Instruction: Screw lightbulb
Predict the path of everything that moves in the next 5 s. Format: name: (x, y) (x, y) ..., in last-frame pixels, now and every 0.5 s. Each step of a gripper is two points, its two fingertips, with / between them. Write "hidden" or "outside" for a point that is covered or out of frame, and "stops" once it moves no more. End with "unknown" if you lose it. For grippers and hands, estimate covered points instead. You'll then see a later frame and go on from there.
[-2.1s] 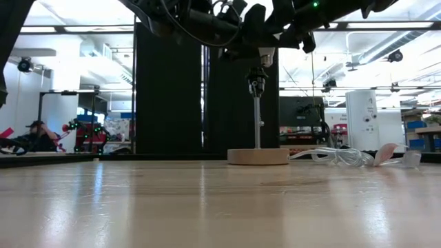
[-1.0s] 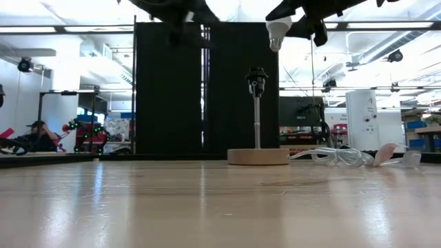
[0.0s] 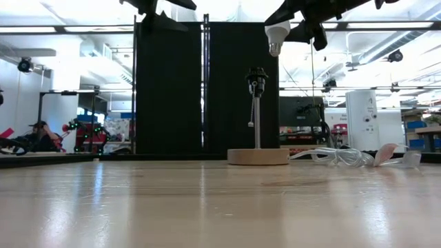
white light bulb: (277, 35) (276, 35) (274, 41) (273, 32) (271, 8) (270, 2) (271, 1) (272, 1) (265, 0) (246, 7) (233, 10)
robot's left gripper: (188, 23)/(195, 1) (192, 29)/(201, 9) (198, 28)/(207, 5) (194, 17)/outside (192, 21)/outside stops
robot's right gripper: (267, 22)/(276, 36) (266, 24)/(275, 37) (265, 26)/(273, 37) (261, 17)/(270, 28) outside outside outside outside outside outside (217, 3)/(226, 13)

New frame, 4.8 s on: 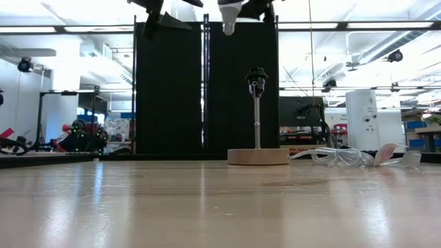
white light bulb: (230, 13) (238, 4) (247, 1) (249, 2) (249, 2) (249, 3) (250, 3) (251, 3) (251, 4) (250, 7) (244, 16)
lamp with round wooden base: (258, 121) (258, 121) (258, 121) (258, 121) (258, 121) (258, 121) (258, 121) (258, 121) (259, 121) (255, 120) (247, 120)
robot's left gripper: (192, 21)/outside (192, 21)/outside (194, 15)/outside (197, 35)/(200, 14) (219, 63)/(224, 49) (243, 95)/(246, 87) (253, 105)/(258, 99) (262, 98)/(265, 95) (262, 102)/(265, 101) (268, 97)/(269, 96) (241, 96)/(241, 95)
robot's right gripper: (219, 3)/(228, 13) outside outside outside outside outside outside outside outside outside/(246, 2) outside/(238, 12)

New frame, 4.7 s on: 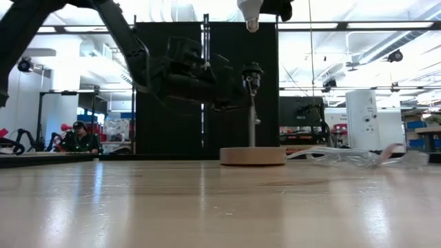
white light bulb: (250, 10) (240, 20) (230, 30) (224, 38) (224, 43) (225, 44) (227, 46) (230, 48) (232, 49) (233, 51) (233, 52)
lamp with round wooden base: (253, 120) (244, 120) (235, 119) (228, 119) (226, 119) (224, 119) (226, 120) (227, 120) (227, 119) (229, 120) (231, 121)
robot's left gripper: (256, 95)/(257, 94) (239, 96)/(239, 95) (236, 94)/(236, 94) (235, 94)/(235, 93) (233, 94)/(233, 93) (231, 95)/(232, 94) (231, 95)/(232, 94) (234, 94)/(235, 93) (234, 92)/(235, 91) (237, 94)/(239, 93) (233, 96)/(238, 95)
robot's right gripper: outside/(245, 8) (225, 8)/(231, 21) (217, 15)/(224, 27) (215, 27)/(222, 38) (212, 35)/(220, 45) (213, 40)/(222, 49) (216, 44)/(226, 53) (218, 47)/(229, 54) (220, 48)/(231, 55) (222, 49)/(233, 55) (222, 51)/(233, 58)

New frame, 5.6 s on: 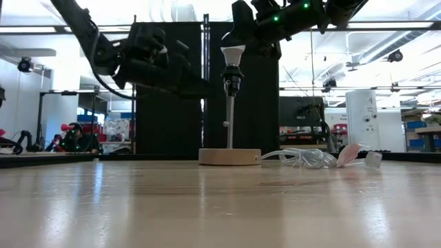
lamp with round wooden base: (231, 121) (231, 121) (230, 121) (229, 121) (232, 118) (234, 115) (235, 113) (236, 112) (238, 114) (239, 117) (239, 120)
robot's left gripper: (217, 87)/(218, 81) (236, 90)/(234, 82) (240, 77)/(238, 69) (239, 77)/(238, 71) (239, 74)/(240, 68) (239, 72)/(244, 67) (239, 69)/(245, 64) (240, 69)/(246, 64) (240, 70)/(246, 64) (241, 75)/(249, 68) (236, 71)/(235, 66)
robot's right gripper: (221, 50)/(232, 57) (220, 50)/(232, 57) (219, 48)/(230, 55) (219, 47)/(229, 54) (221, 45)/(232, 52) (223, 44)/(234, 50) (223, 41)/(234, 48) (222, 41)/(234, 48) (222, 40)/(234, 47) (222, 45)/(233, 52) (222, 48)/(233, 55)

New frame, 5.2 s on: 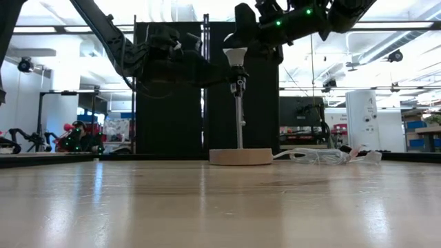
white light bulb: (235, 54) (235, 53) (234, 53) (234, 53) (235, 53) (241, 53) (246, 52) (245, 54) (241, 55) stops
lamp with round wooden base: (240, 121) (239, 121) (239, 121) (239, 121) (237, 120) (242, 116) (248, 113) (250, 115) (250, 119) stops
robot's left gripper: (236, 71)/(233, 67) (236, 73)/(227, 65) (243, 84)/(234, 76) (249, 74)/(240, 67) (247, 76)/(242, 71) (250, 72)/(250, 67) (254, 70)/(258, 66) (251, 76)/(257, 69) (250, 77)/(254, 72) (245, 73)/(238, 66) (250, 74)/(245, 67)
robot's right gripper: (224, 50)/(235, 58) (223, 48)/(233, 55) (222, 47)/(233, 54) (222, 46)/(233, 54) (223, 47)/(233, 54) (227, 47)/(239, 53) (231, 47)/(244, 53) (230, 48)/(243, 54) (229, 52)/(242, 59) stops

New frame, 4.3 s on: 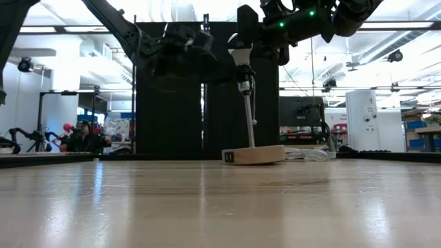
robot's left gripper: (244, 68)/(238, 62) (250, 76)/(245, 68) (249, 74)/(246, 70) (249, 74)/(247, 69) (245, 73)/(248, 69) (243, 72)/(248, 69) (240, 77)/(248, 72) (243, 71)/(238, 64) (239, 81)/(235, 73) (250, 81)/(243, 72) (249, 77)/(245, 73)

